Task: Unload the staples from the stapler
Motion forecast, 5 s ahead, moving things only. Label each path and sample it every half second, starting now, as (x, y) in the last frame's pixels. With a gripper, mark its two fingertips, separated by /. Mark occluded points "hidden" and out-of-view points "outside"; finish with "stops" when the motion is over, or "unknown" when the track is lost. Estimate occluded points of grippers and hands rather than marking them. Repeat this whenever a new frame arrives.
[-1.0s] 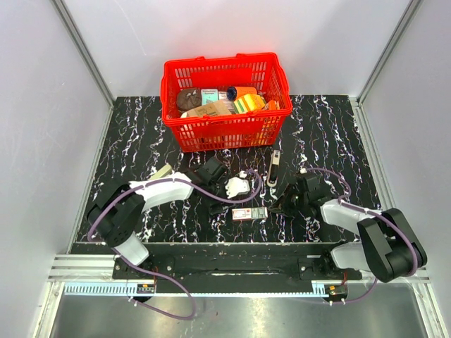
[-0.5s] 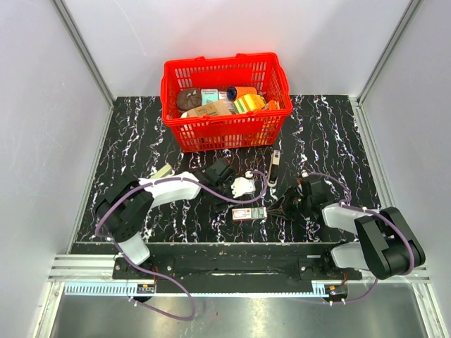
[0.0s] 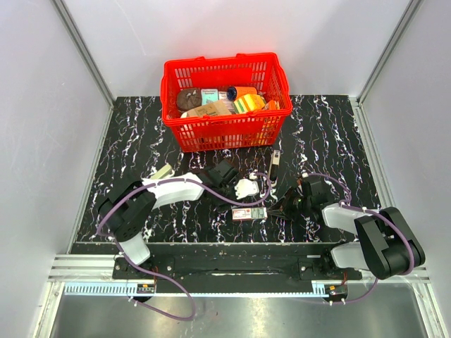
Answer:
small red and white staple box: (249, 213) (249, 214) (246, 216) (246, 216) (246, 216) (246, 216) (246, 216) (246, 216) (245, 216) (242, 216) (240, 216)
left gripper: (235, 207)/(238, 196) (236, 207)/(240, 196) (237, 208)/(240, 197) (226, 198)/(229, 187) (228, 211)/(231, 202) (232, 214)/(236, 204) stops
right gripper: (267, 212)/(268, 209) (267, 214)/(268, 211) (264, 215)/(265, 212) (263, 215)/(264, 212) (263, 215)/(264, 212) (262, 215)/(264, 212) (263, 215)/(265, 212) (262, 215)/(264, 213) (261, 215)/(263, 213) (256, 216)/(259, 213) (252, 216)/(258, 211)

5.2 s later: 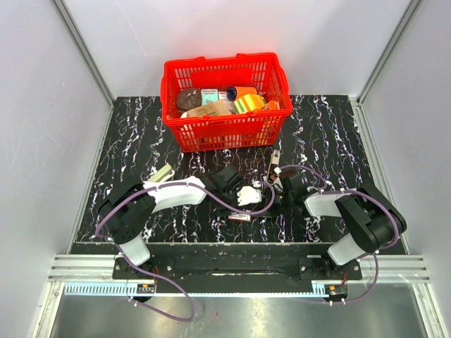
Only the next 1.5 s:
left gripper: (235, 213)/(239, 204) (236, 212)/(240, 202) (233, 204)/(235, 194) (190, 184)/(192, 174)
right gripper: (251, 215)/(257, 211) (250, 215)/(257, 209) (249, 206)/(259, 201) (250, 180)/(258, 181)

